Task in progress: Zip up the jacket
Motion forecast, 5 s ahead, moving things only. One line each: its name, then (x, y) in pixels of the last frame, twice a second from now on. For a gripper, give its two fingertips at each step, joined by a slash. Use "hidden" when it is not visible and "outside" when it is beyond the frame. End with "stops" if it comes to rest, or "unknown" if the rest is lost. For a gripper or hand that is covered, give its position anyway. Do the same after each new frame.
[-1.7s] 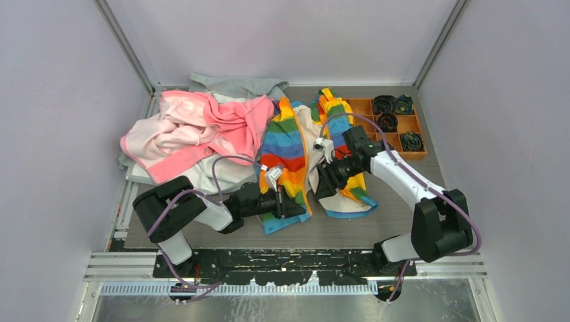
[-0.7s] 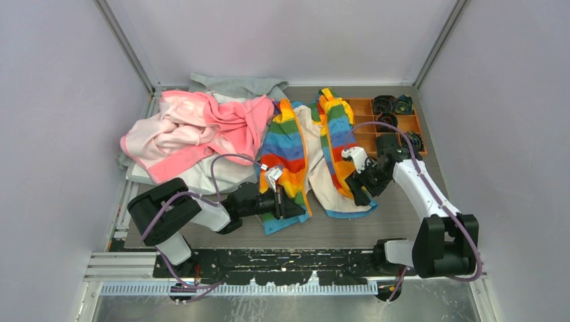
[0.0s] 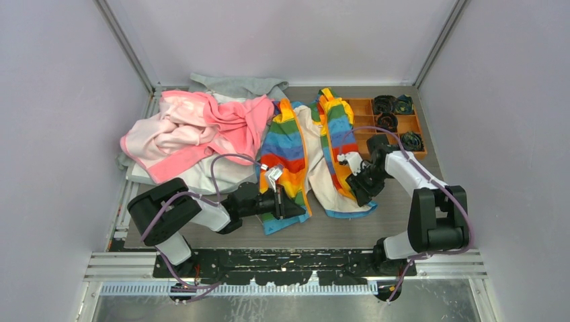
robot's left gripper: (304, 210)/(305, 210) (304, 210)/(305, 210) (306, 209)/(306, 209) (309, 203)/(310, 204) stops
robot's right gripper: (359, 205)/(365, 199) (362, 202)/(363, 201) (353, 197)/(353, 197) (329, 196)/(330, 196) (325, 201)/(325, 201) stops

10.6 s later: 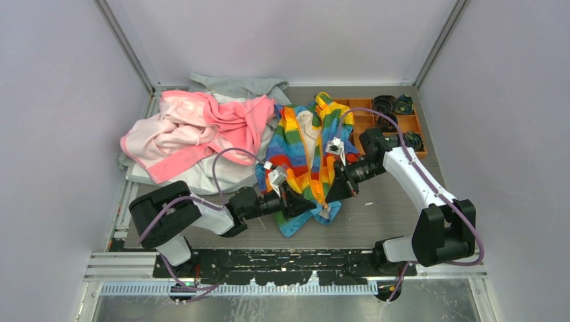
robot's right gripper: (325, 200)/(325, 200) (325, 198)/(325, 198) (327, 203)/(327, 203) (328, 209)/(328, 209) stops

